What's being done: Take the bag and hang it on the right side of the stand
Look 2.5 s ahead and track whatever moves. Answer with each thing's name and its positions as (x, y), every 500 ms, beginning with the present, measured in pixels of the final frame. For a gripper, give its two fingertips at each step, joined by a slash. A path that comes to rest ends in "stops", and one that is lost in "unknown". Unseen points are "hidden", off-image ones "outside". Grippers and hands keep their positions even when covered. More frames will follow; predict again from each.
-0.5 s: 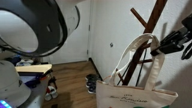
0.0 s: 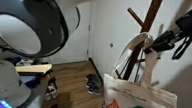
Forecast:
cream printed tote bag: (140, 86) (125, 83) (114, 81) (124, 84) (125, 87) (121, 88)
gripper: (145, 52)/(145, 53) (131, 47)/(130, 48) (130, 47)/(130, 47) (137, 48)/(135, 49) (148, 41)/(141, 45) (174, 35)/(161, 42)

